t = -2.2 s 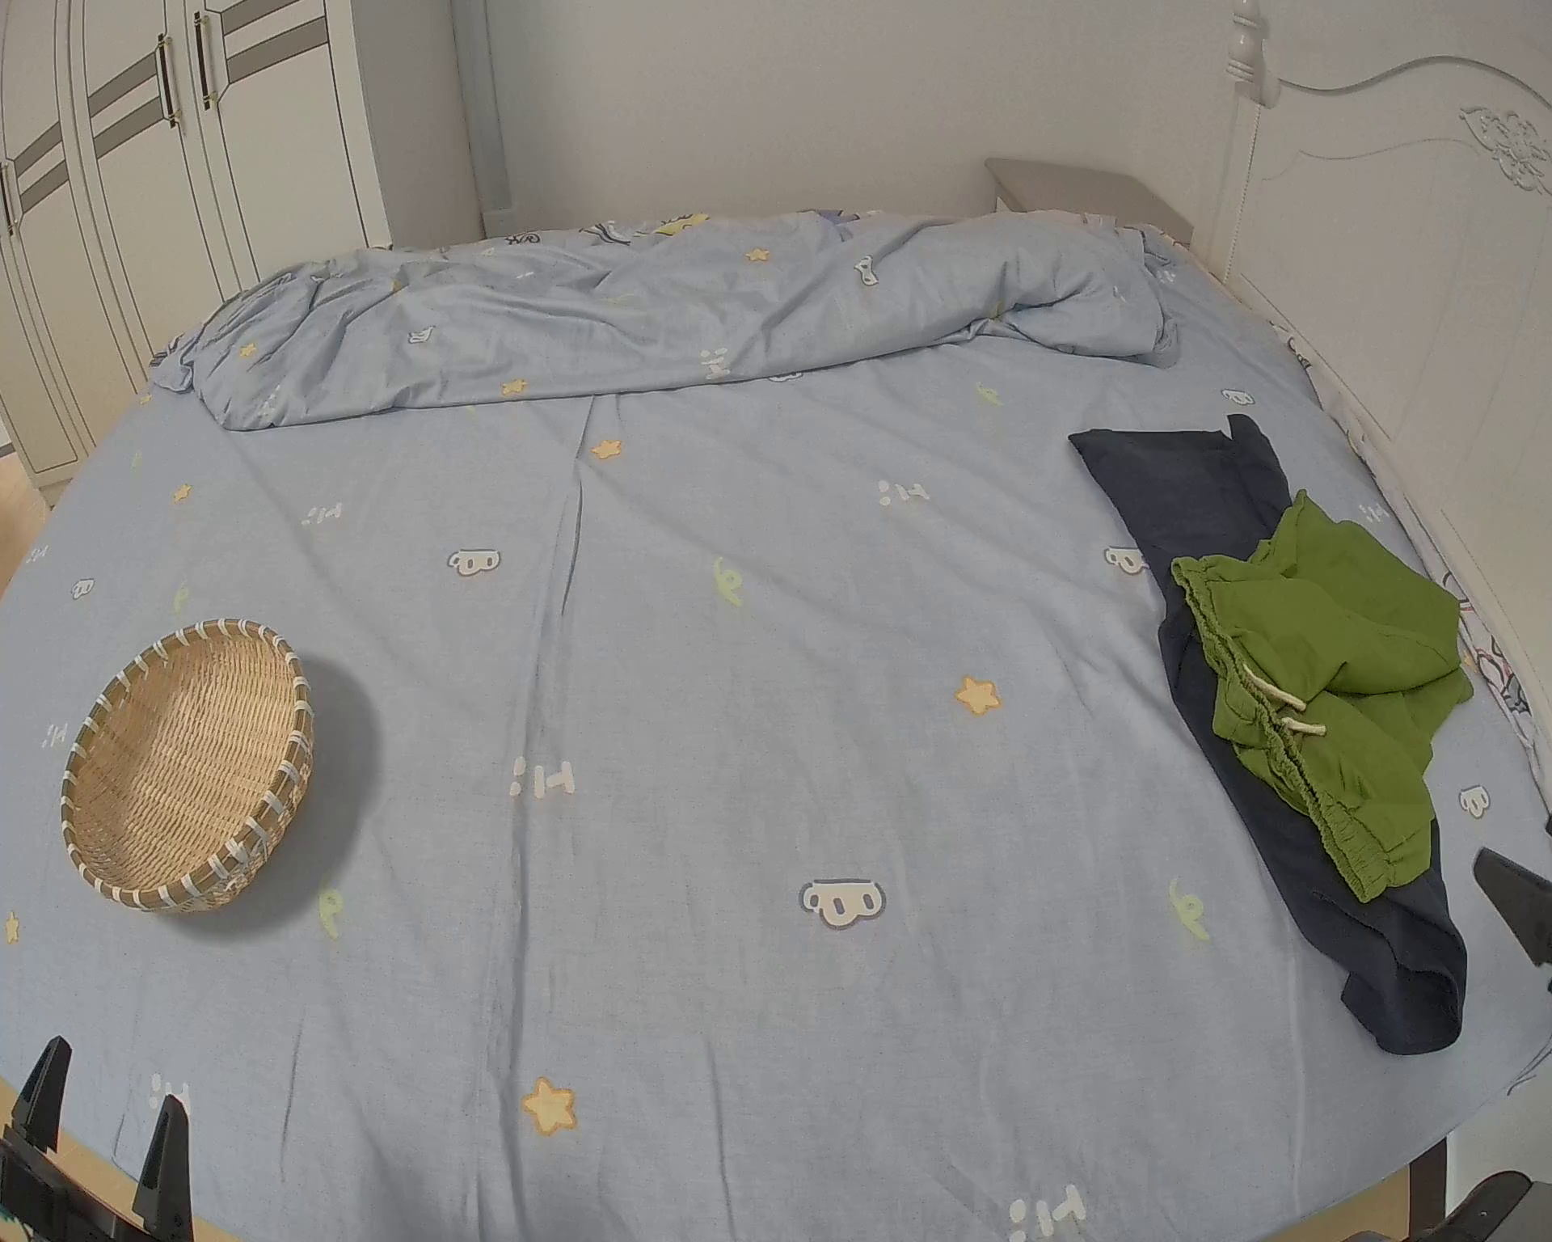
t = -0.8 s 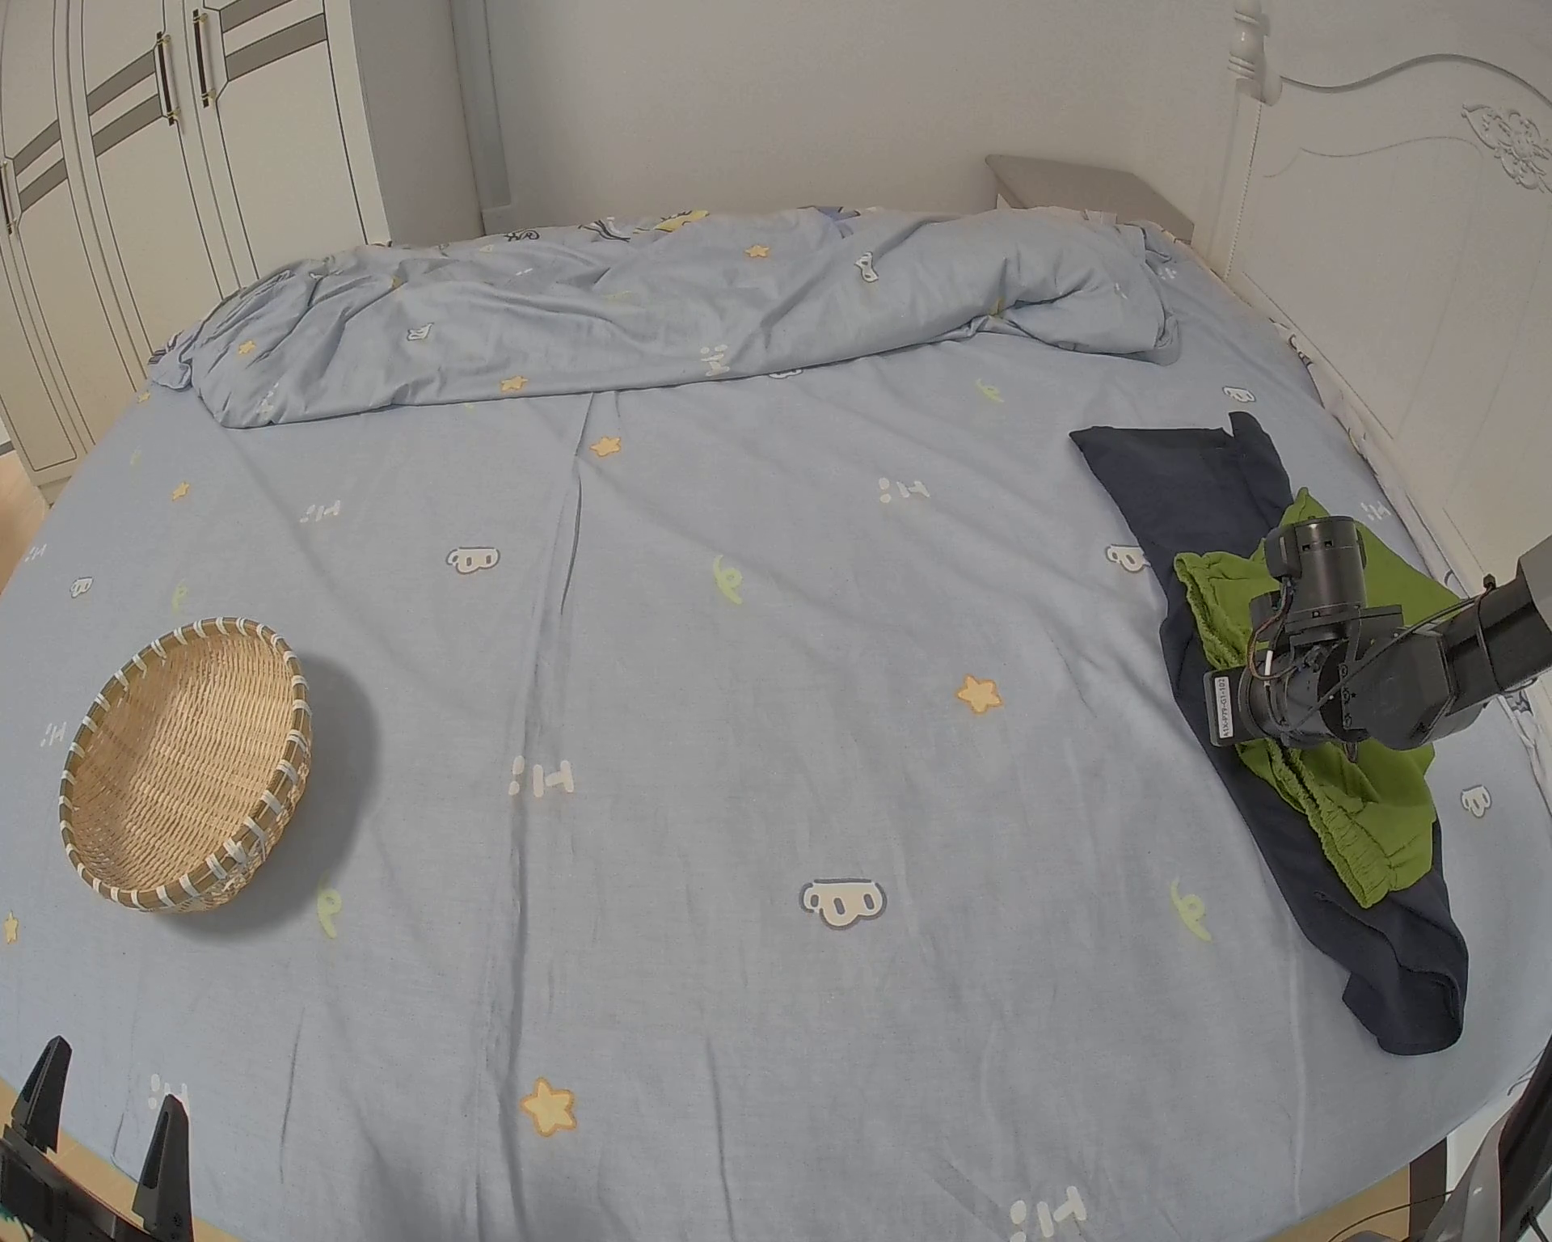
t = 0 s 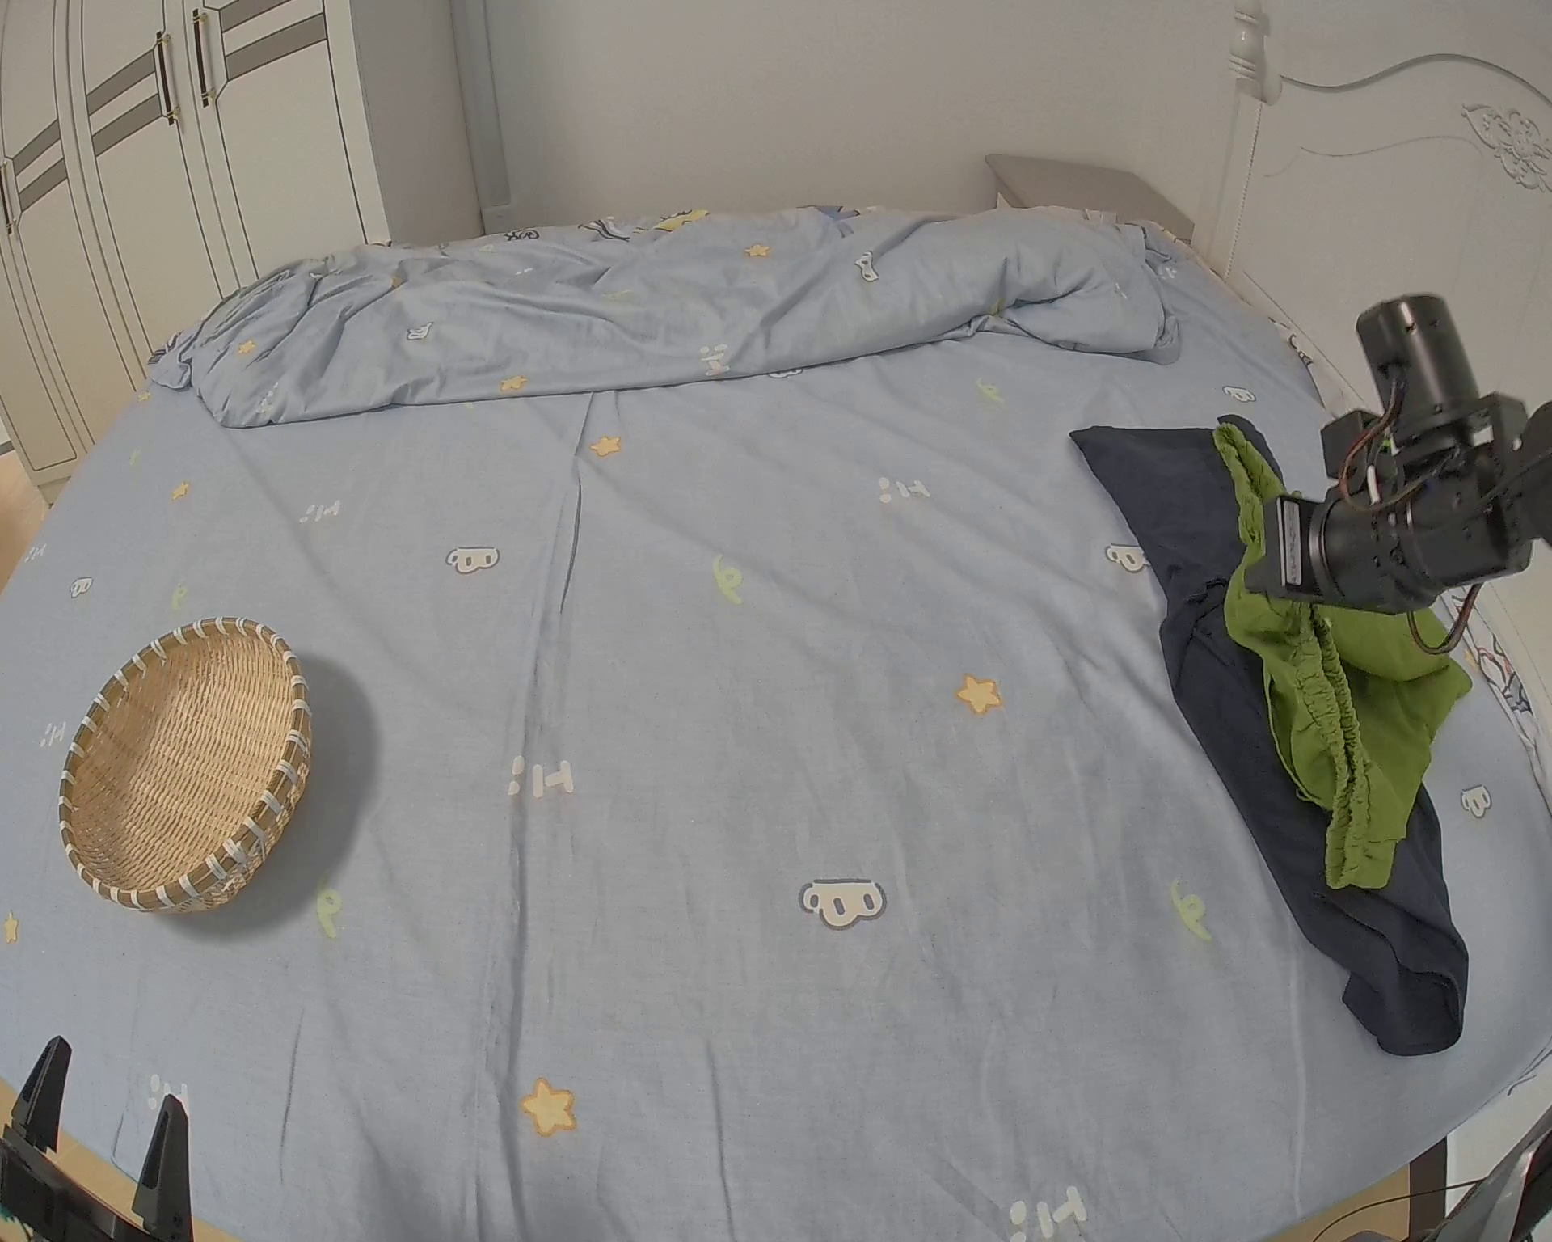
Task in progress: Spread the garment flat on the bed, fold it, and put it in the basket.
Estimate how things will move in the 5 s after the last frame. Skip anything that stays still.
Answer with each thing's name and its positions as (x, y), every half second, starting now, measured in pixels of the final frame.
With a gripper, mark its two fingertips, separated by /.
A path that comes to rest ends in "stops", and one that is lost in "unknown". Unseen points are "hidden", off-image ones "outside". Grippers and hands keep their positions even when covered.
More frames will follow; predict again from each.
green drawstring shorts: (1341, 660) (1227, 664) (1067, 722) (931, 820) (866, 867) (854, 873) stops
robot's left gripper: (65, 1035)/(175, 1096) (65, 1035)/(175, 1095) (65, 1035)/(175, 1095) (65, 1035)/(175, 1095) (65, 1035)/(175, 1095) (65, 1035)/(175, 1096) (51, 1022)/(160, 1085) (49, 908)/(102, 987) (409, 1046)/(459, 1059) (522, 1107)/(600, 1119) (569, 1100)/(657, 1111)
robot's right gripper: (1248, 580)/(1261, 582) (1138, 536)/(1153, 539) (919, 475)/(940, 480) (709, 666)/(732, 665) (562, 839)/(731, 792) (818, 743)/(961, 731) (1080, 775)/(1183, 782) (1108, 757)/(1208, 768) (1117, 770)/(1216, 782) (1129, 777)/(1227, 789) (1131, 776)/(1229, 788)

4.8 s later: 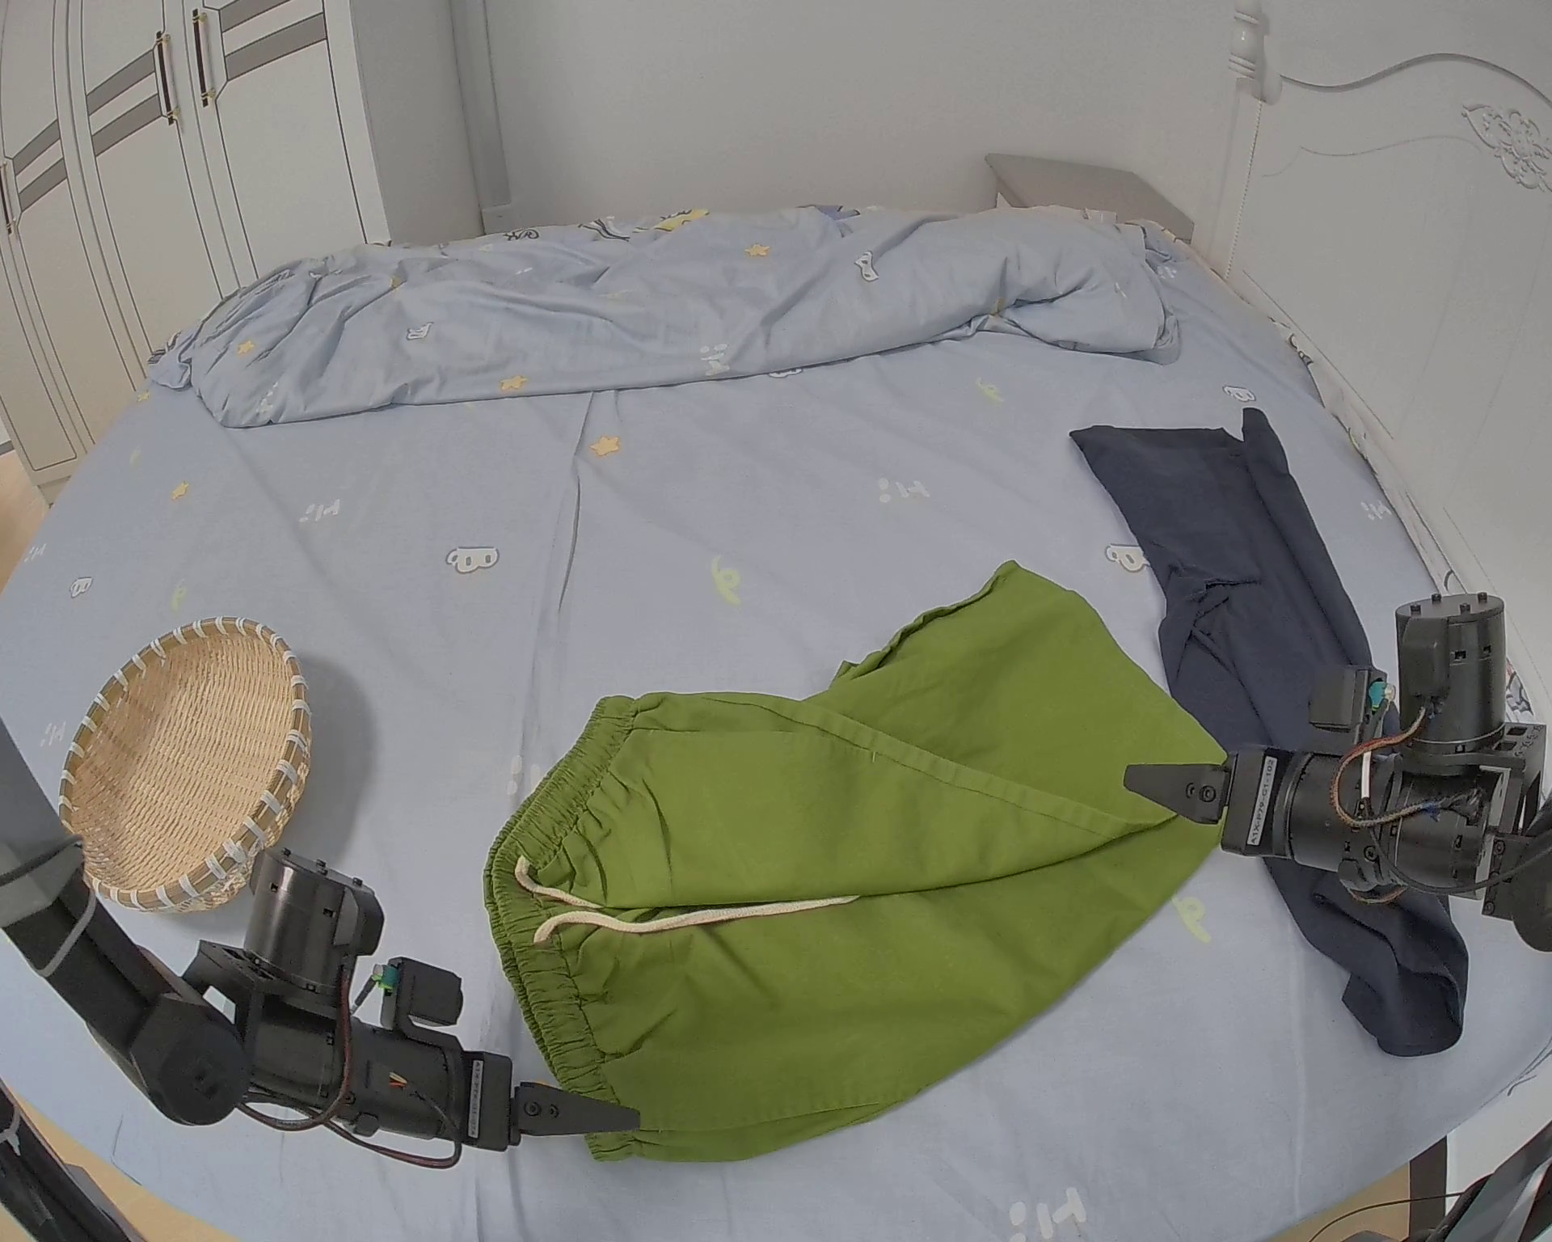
green drawstring shorts: (854, 873) (854, 873) (851, 872) (828, 870) (771, 885) (761, 883) (751, 881) (748, 883) (751, 888) (766, 932) (782, 987)
robot's left gripper: (546, 1103)/(633, 1114) (587, 1091)/(676, 1096) (622, 1098)/(630, 1098) (520, 1070)/(528, 1067) (381, 1037)/(389, 1035) (362, 1002)/(369, 999) (366, 1005)/(373, 1002) (367, 1008)/(374, 1005) (367, 1013)/(374, 1010) (363, 1070)/(371, 1069) (359, 1106)/(367, 1105)
robot's right gripper: (1130, 776)/(1228, 788) (1133, 775)/(1231, 787) (1133, 776)/(1231, 788) (1137, 814)/(1228, 828) (1175, 832)/(1241, 874) (1127, 942)/(1175, 975) (1084, 976)/(1128, 1004) (1086, 977)/(1122, 1000) (1115, 990)/(1118, 992) (1149, 1021)/(1152, 1023) (1185, 1100)/(1190, 1100)

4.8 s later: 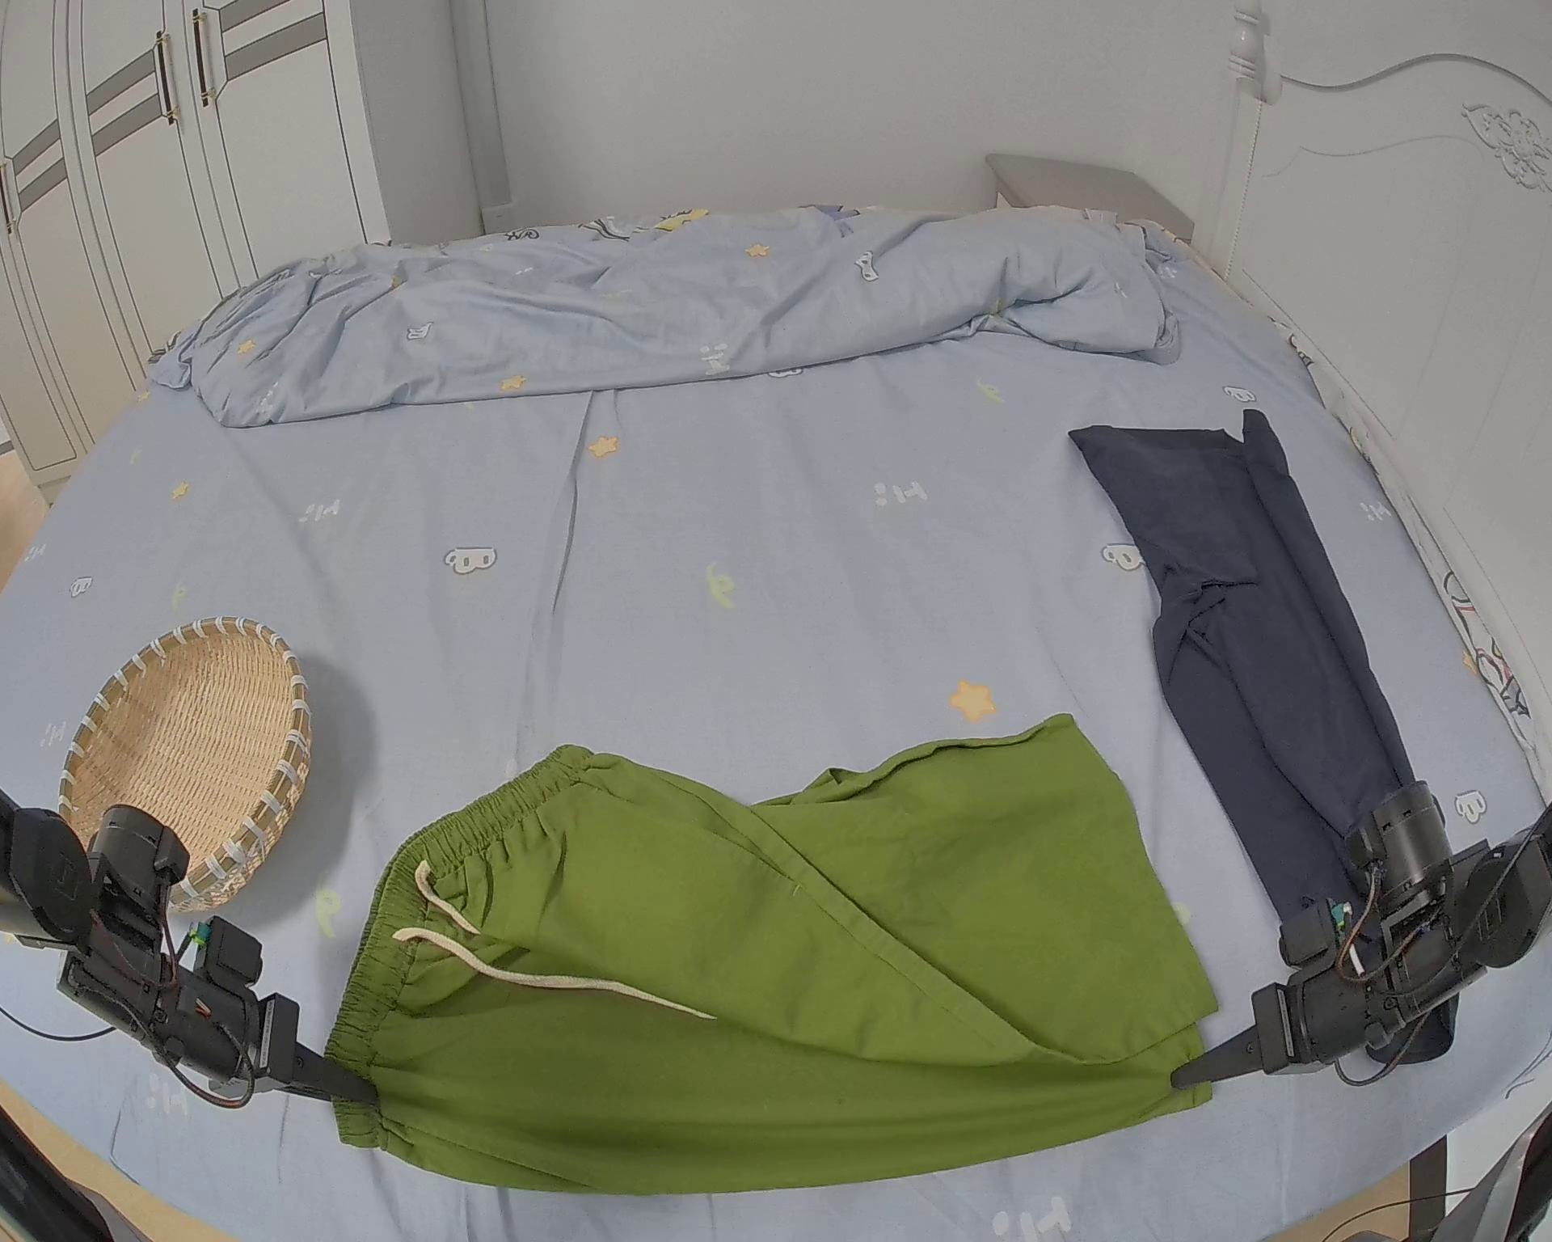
green drawstring shorts: (781, 975) (783, 1004) (785, 1006) (786, 1007) (786, 1007) (786, 1007) (786, 1007) (786, 1009) (776, 996) (767, 981) (761, 973)
robot's left gripper: (360, 1092)/(368, 1091) (366, 1127)/(373, 1127) (347, 1135)/(418, 1132) (286, 1019)/(358, 999) (323, 818)/(402, 774) (476, 742)/(563, 716) (519, 776)/(604, 753) (567, 790)/(573, 789) (523, 752)/(528, 751) (432, 679)/(437, 676) (451, 701)/(456, 699)
robot's right gripper: (1181, 1079)/(1186, 1079) (1178, 1116)/(1182, 1116) (1142, 1143)/(1198, 1137) (1177, 1059)/(1238, 1053) (1231, 855)/(1288, 864) (1208, 791)/(1267, 804) (1195, 807)/(1254, 818) (1197, 808)/(1256, 820) (1199, 801)/(1259, 813) (1207, 801)/(1266, 816) (1180, 859)/(1238, 875)

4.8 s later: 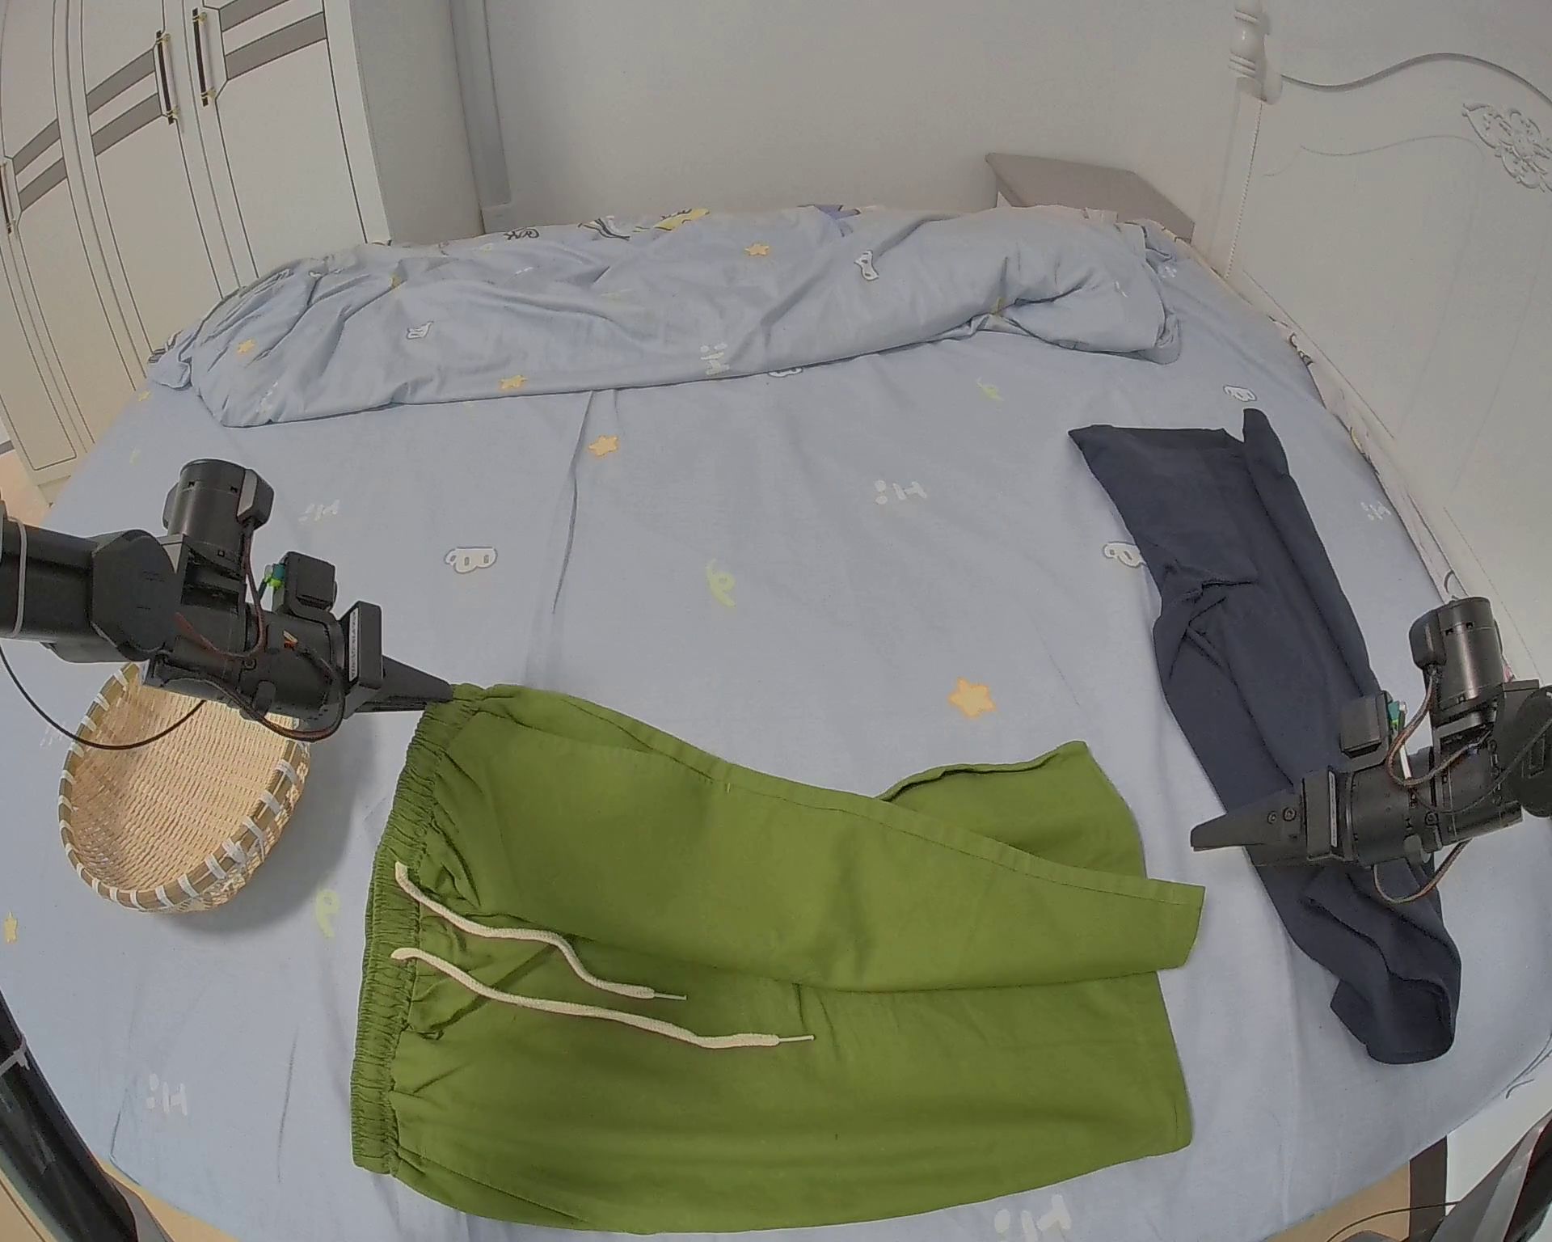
green drawstring shorts: (761, 973) (761, 974) (761, 975) (761, 975) (763, 971) (768, 952) (768, 918) (767, 896) (768, 884) stops
robot's left gripper: (445, 691)/(449, 689) (448, 703)/(453, 701) (441, 701)/(446, 698) (442, 703)/(446, 700) (428, 700)/(432, 697) (390, 684)/(394, 681) (376, 667)/(380, 665) (369, 636)/(373, 634) (376, 627)/(380, 625) (383, 630)/(388, 628) (391, 630)/(396, 628)
robot's right gripper: (1196, 838)/(1255, 855) (1157, 882)/(1211, 894) (1129, 923)/(1185, 926) (1159, 917)/(1163, 917) (1164, 877)/(1169, 876) (1215, 775)/(1219, 773) (1155, 644)/(1160, 644) (1079, 539)/(1085, 539) (1056, 534)/(1062, 534) (1032, 544)/(1038, 544) (1020, 557)/(1027, 557)

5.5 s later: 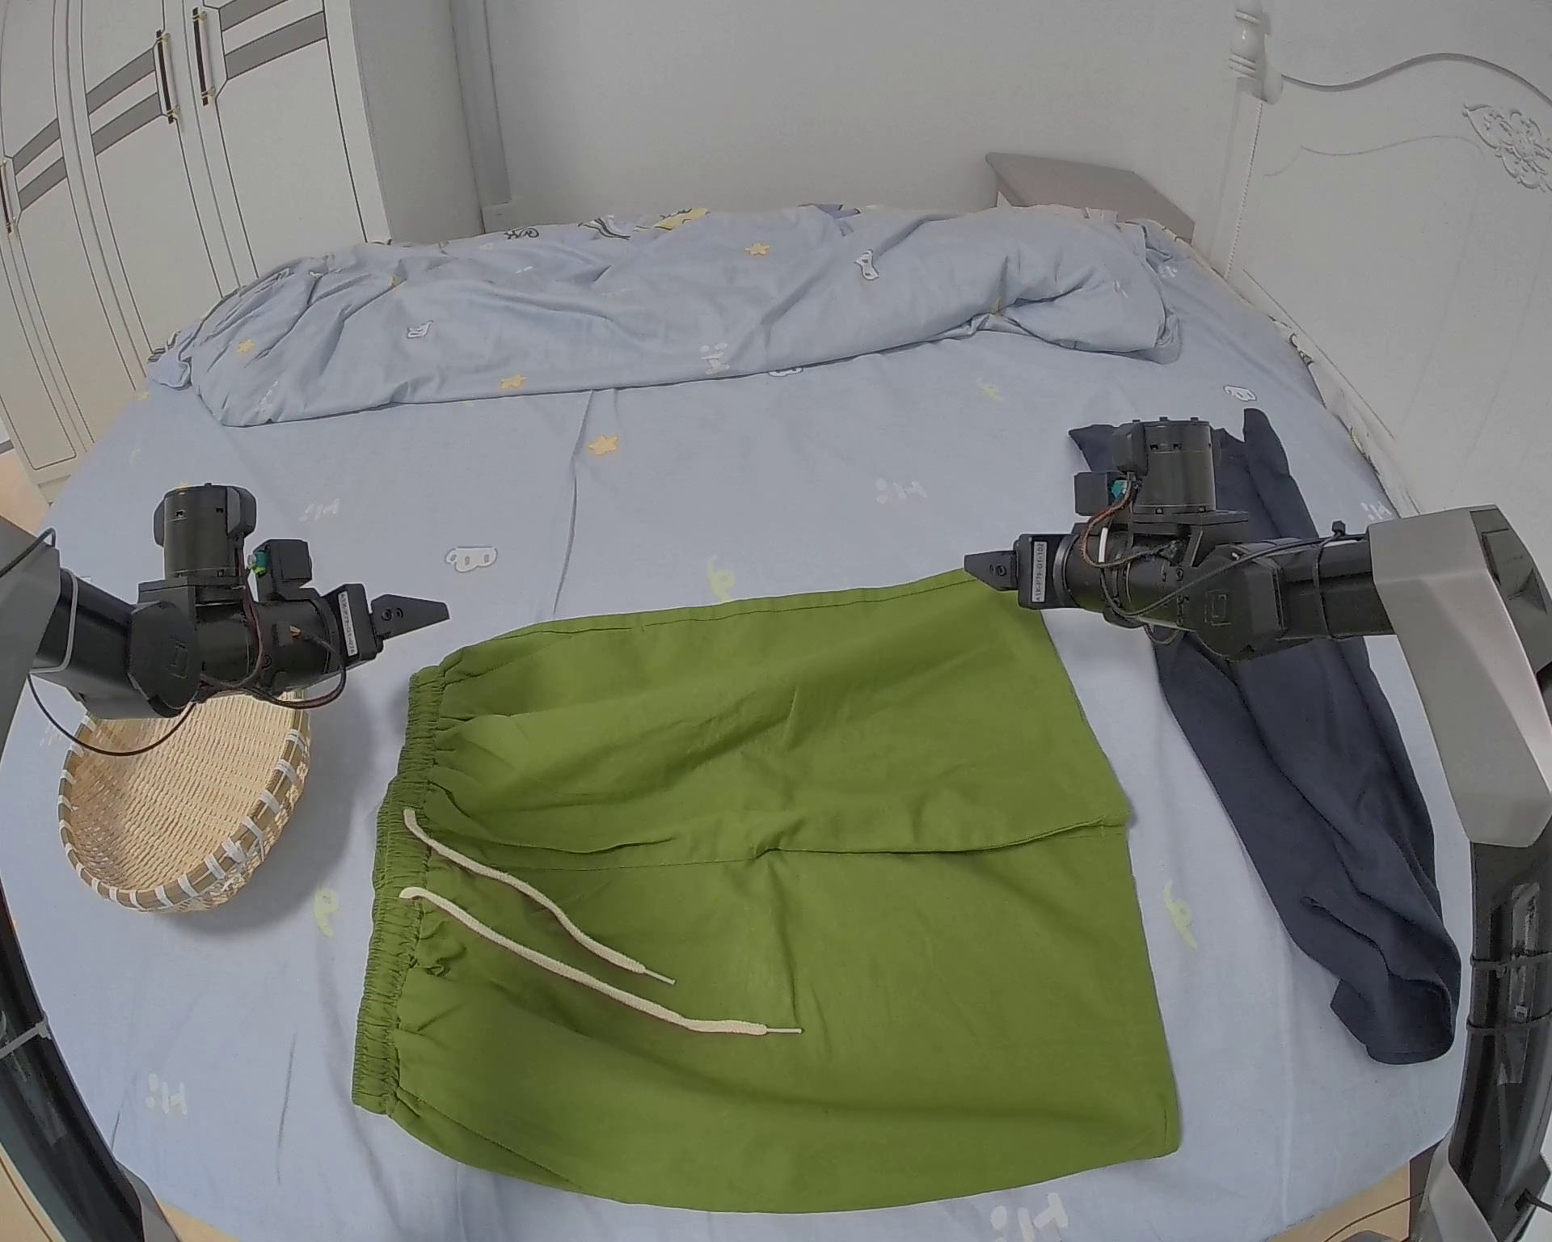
robot's left gripper: (369, 638)/(443, 609) (350, 745)/(416, 700) (358, 1031)/(415, 995) (346, 1077)/(412, 1056) (384, 1077)/(443, 1055) (399, 1077)/(430, 1064) (385, 1090)/(391, 1088) (361, 1089)/(367, 1087) stops
robot's right gripper: (973, 562)/(1067, 559) (1044, 640)/(1142, 646) (1139, 827)/(1235, 834) (1171, 847)/(1264, 849) (1172, 851)/(1265, 852) (1173, 856)/(1266, 857) (1165, 917)/(1253, 914) (1144, 1103)/(1205, 1095) (1107, 1143)/(1167, 1127) (1076, 1160)/(1134, 1141) (1102, 1155)/(1112, 1152)

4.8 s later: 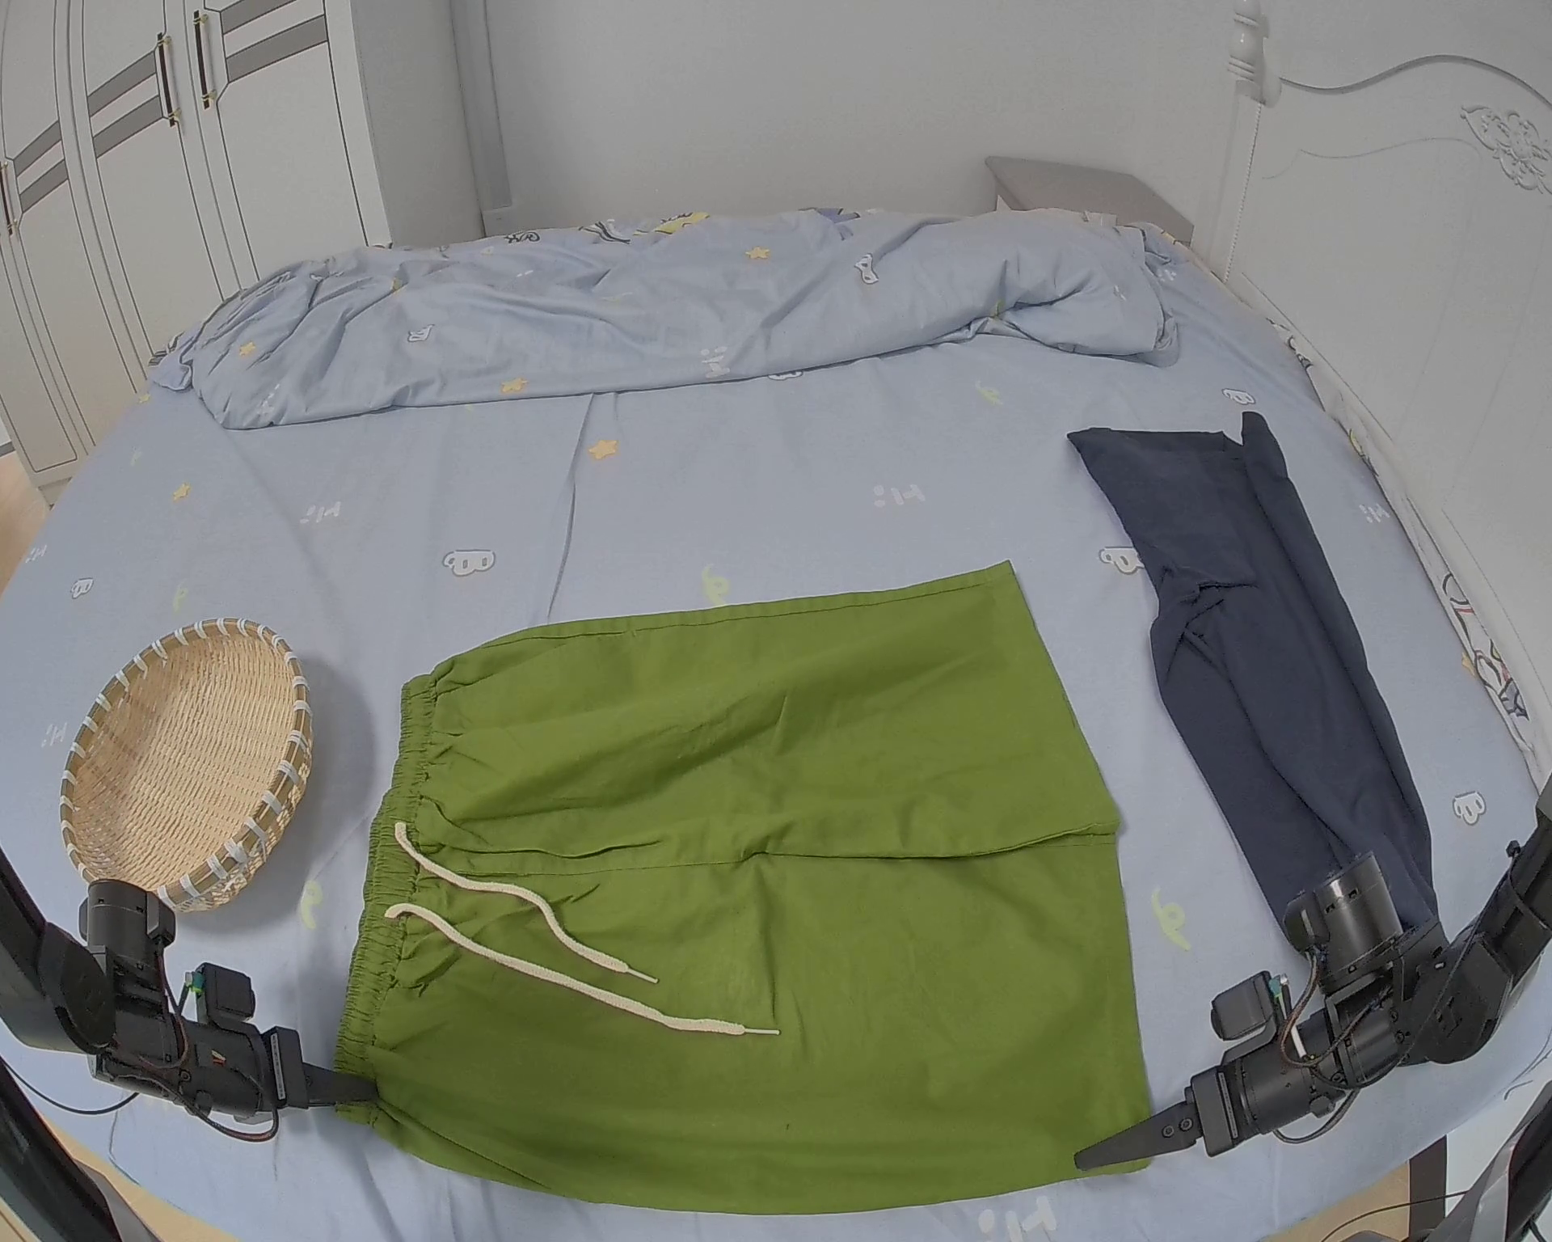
green drawstring shorts: (757, 895) (759, 899) (761, 890) (767, 820) (762, 750) (752, 706) (742, 699) (747, 711) stops
robot's left gripper: (365, 1090)/(371, 1088) (365, 1093)/(371, 1091) (360, 1076)/(366, 1073) (355, 898)/(362, 891) (377, 708)/(384, 699) (368, 654)/(374, 645) (360, 651)/(366, 642) (366, 657)/(373, 648) (369, 660)/(376, 651) (374, 652)/(381, 644) (385, 643)/(392, 635)
robot's right gripper: (1079, 1161)/(1129, 1144) (1120, 1168)/(1125, 1167) (1140, 1166)/(1144, 1165) (1177, 940)/(1183, 940) (1157, 648)/(1163, 651) (1100, 558)/(1107, 560) (1070, 546)/(1077, 549) (1007, 585)/(1014, 586) (1067, 568)/(1074, 572) (1077, 539)/(1083, 541) (1065, 560)/(1071, 562)

